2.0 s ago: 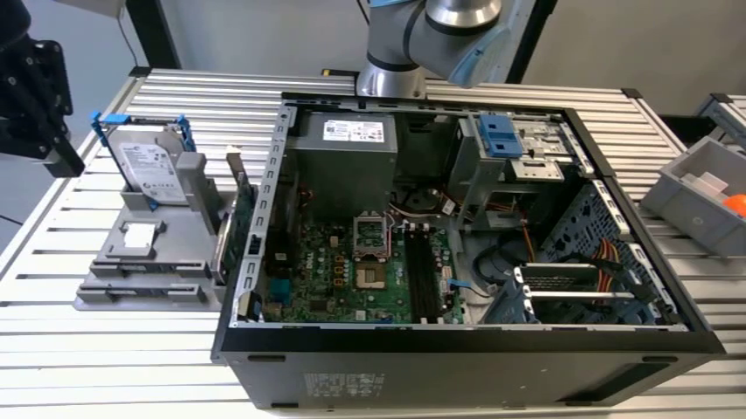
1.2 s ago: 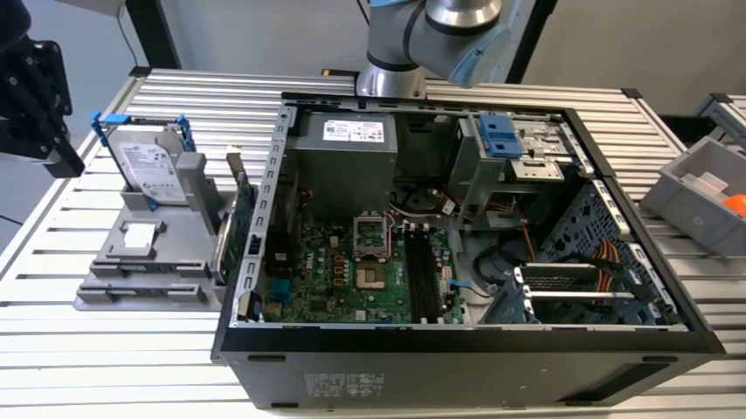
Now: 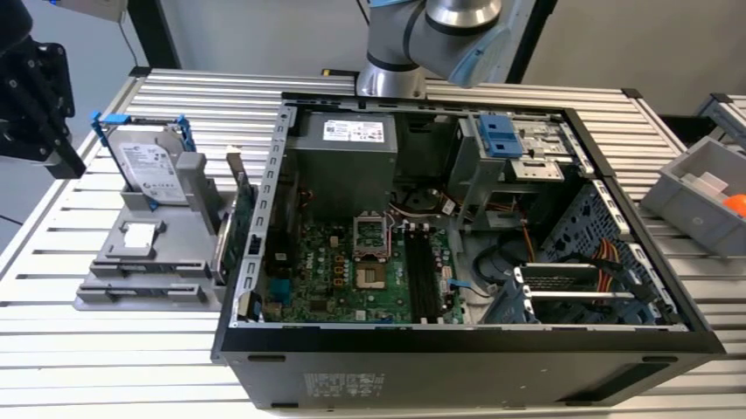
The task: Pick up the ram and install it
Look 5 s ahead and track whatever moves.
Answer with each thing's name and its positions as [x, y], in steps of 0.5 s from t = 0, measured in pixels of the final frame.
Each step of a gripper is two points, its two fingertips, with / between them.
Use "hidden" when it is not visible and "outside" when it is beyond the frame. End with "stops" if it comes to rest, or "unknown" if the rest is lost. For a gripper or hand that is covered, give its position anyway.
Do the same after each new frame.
gripper: [76, 177]/[76, 177] [76, 177]/[76, 177] [84, 134]/[49, 204] [84, 134]/[49, 204] [84, 134]/[49, 204] [85, 135]/[49, 204] [86, 135]/[48, 205] [87, 138]/[50, 207] stops

